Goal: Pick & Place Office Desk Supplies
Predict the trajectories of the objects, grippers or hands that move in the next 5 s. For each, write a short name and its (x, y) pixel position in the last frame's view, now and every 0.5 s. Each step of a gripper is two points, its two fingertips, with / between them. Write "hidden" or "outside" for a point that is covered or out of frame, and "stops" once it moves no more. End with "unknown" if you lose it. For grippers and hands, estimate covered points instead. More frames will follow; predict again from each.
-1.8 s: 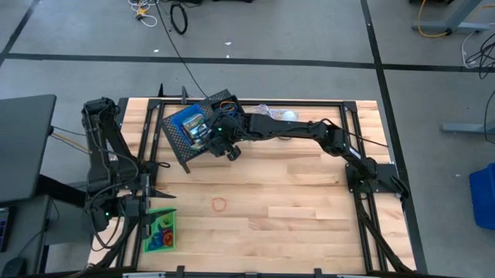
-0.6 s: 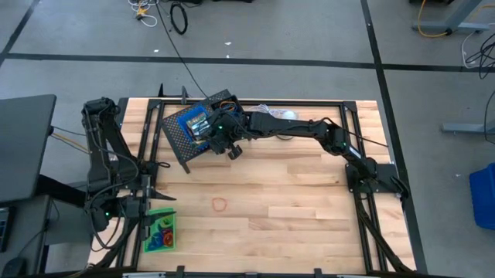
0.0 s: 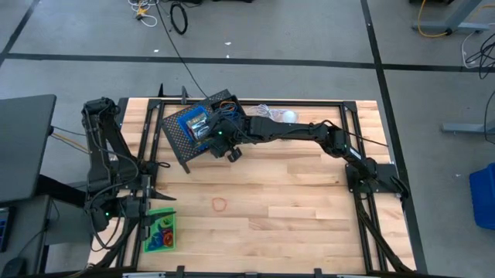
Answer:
robot's left gripper: (176, 200)/(176, 212) (176, 200)/(176, 212) (182, 199)/(182, 209) (205, 205)/(205, 213) (218, 201)/(218, 209) (225, 192)/(224, 200) (211, 195)/(210, 198) (194, 160)/(194, 160) (192, 146)/(192, 146) (188, 138)/(188, 138) (185, 134)/(185, 134)
robot's right gripper: (214, 143)/(210, 136) (213, 148)/(209, 141) (218, 166)/(218, 166) (215, 194)/(215, 193) (281, 182)/(281, 182) (299, 189)/(299, 188) (303, 196)/(303, 196) (301, 193)/(300, 192) stops

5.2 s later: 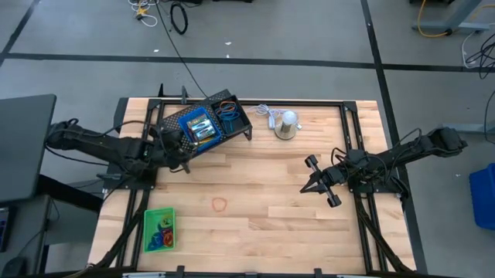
robot's left gripper: (185, 132)/(185, 132) (184, 128)/(184, 128) (186, 126)/(186, 126) (189, 127)/(189, 127) (194, 131)/(194, 131) (189, 131)/(189, 131) (186, 140)/(186, 140) (183, 180)/(183, 180) (176, 204)/(176, 205) (213, 210)/(213, 211) (216, 211)/(216, 213)
robot's right gripper: (301, 193)/(300, 192) (301, 193)/(300, 192) (301, 193)/(300, 192) (301, 193)/(300, 192) (301, 193)/(300, 192) (301, 193)/(301, 192) (296, 190)/(295, 189) (257, 210)/(257, 209) (240, 220)/(233, 212) (234, 230)/(234, 229) (253, 232)/(253, 232)

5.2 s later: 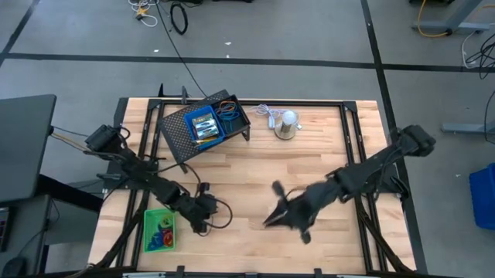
orange rubber band: (220, 205) (220, 205) (219, 204) hidden (171, 214) (169, 213) (209, 195) (257, 186) hidden hidden hidden
robot's left gripper: (217, 208)/(217, 212) (219, 206)/(218, 213) (222, 208)/(222, 209) (206, 217)/(206, 217) (170, 224)/(170, 224) (171, 221)/(171, 221) (212, 200)/(212, 200) (262, 186)/(262, 186) (250, 124)/(250, 124) (235, 110)/(236, 110) (235, 114)/(238, 123)
robot's right gripper: (263, 227)/(262, 225) (283, 201)/(281, 195) (285, 206)/(283, 200) (286, 208)/(284, 202) (286, 208)/(284, 202) (286, 208)/(284, 202) (286, 214)/(283, 208) (285, 223)/(282, 218) stops

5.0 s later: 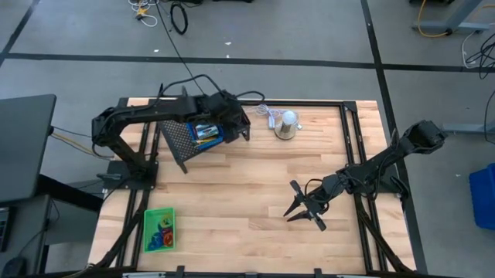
green bin with colorful clips: (159, 229) (159, 229) (159, 229) (159, 229) (159, 229) (159, 229) (159, 229) (159, 227) (161, 223) (169, 210) (179, 191)
robot's left gripper: (234, 114)/(238, 123) (228, 131)/(228, 145) (201, 179)/(198, 192) (184, 221)/(181, 233) (165, 248)/(164, 259) (157, 242)/(159, 254) (159, 240)/(162, 254) (160, 243)/(161, 246) (164, 241)/(164, 242) (176, 231)/(177, 233) (184, 204)/(185, 206)
robot's right gripper: (287, 222)/(284, 217) (287, 221)/(284, 216) (287, 221)/(283, 216) (282, 213)/(279, 208) (280, 209)/(278, 203) stops

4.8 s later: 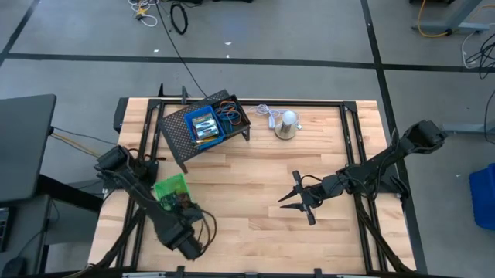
green bin with colorful clips: (175, 198) (186, 181) (197, 186) (197, 195) (195, 200) (189, 193) (183, 181) (176, 163) (179, 150) (175, 145) (174, 148)
robot's left gripper: (180, 214)/(180, 216) (192, 198)/(192, 200) (204, 205)/(204, 207) (207, 229)/(207, 231) (198, 220)/(198, 222) (195, 215)/(195, 217) (189, 201)/(189, 203) (182, 182)/(182, 183) (184, 168)/(185, 170) (182, 164)/(183, 166) (180, 170)/(180, 172)

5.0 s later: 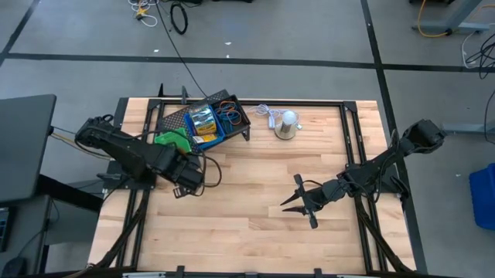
robot's left gripper: (180, 170)/(180, 172) (177, 169)/(178, 171) (175, 164)/(176, 165) (180, 157)/(180, 159) (180, 152)/(183, 159) (179, 151)/(183, 160) (179, 151)/(183, 163) (181, 149)/(185, 162) (181, 145)/(184, 153) (172, 174)/(172, 174) (162, 176)/(163, 176)

